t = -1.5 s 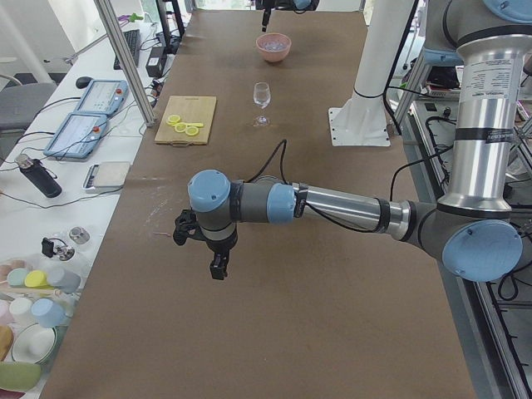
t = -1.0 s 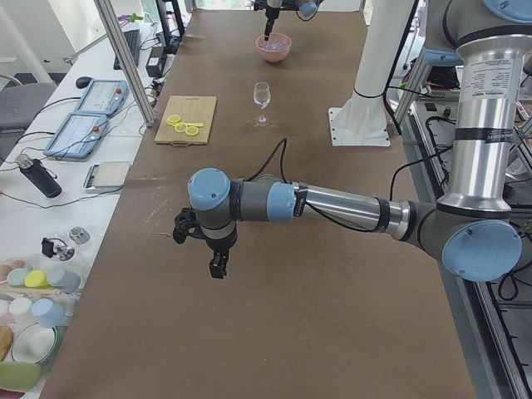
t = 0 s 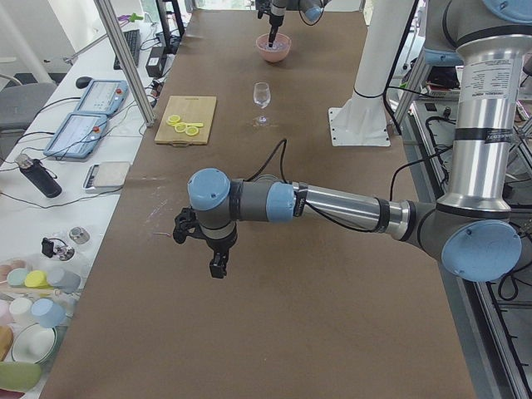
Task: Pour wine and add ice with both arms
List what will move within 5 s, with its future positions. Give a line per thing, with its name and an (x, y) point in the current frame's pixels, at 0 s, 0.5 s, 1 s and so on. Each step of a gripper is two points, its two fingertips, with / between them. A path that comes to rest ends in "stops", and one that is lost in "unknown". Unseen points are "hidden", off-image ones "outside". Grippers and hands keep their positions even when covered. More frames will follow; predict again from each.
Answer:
clear ice cube: (274, 47) (274, 47) (274, 47) (274, 47) (267, 46) (260, 46) (256, 53) (254, 68) (258, 74) (261, 78) (263, 81)
robot's right gripper: (270, 47)/(273, 40) (273, 47)/(275, 41) (273, 48)/(275, 42) (274, 48)/(275, 45) (273, 47)/(274, 45) (264, 43)/(264, 41) (253, 52)/(253, 51) (255, 68)/(255, 66) (257, 74)/(257, 72) (262, 79)/(262, 77) (264, 80)/(265, 77)

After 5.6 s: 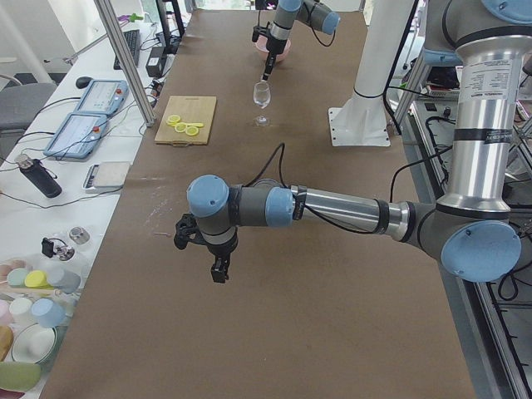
clear ice cube: (263, 81) (263, 91) (262, 101) stops
robot's right gripper: (264, 80)/(265, 78) (264, 81)/(265, 78) (264, 82)/(264, 78) (262, 81)/(264, 72) (263, 80)/(264, 70) (261, 64)/(261, 55) (255, 45)/(253, 34) (259, 26)/(257, 15) (269, 10)/(265, 2) (278, 10)/(276, 2) (277, 9)/(275, 1)

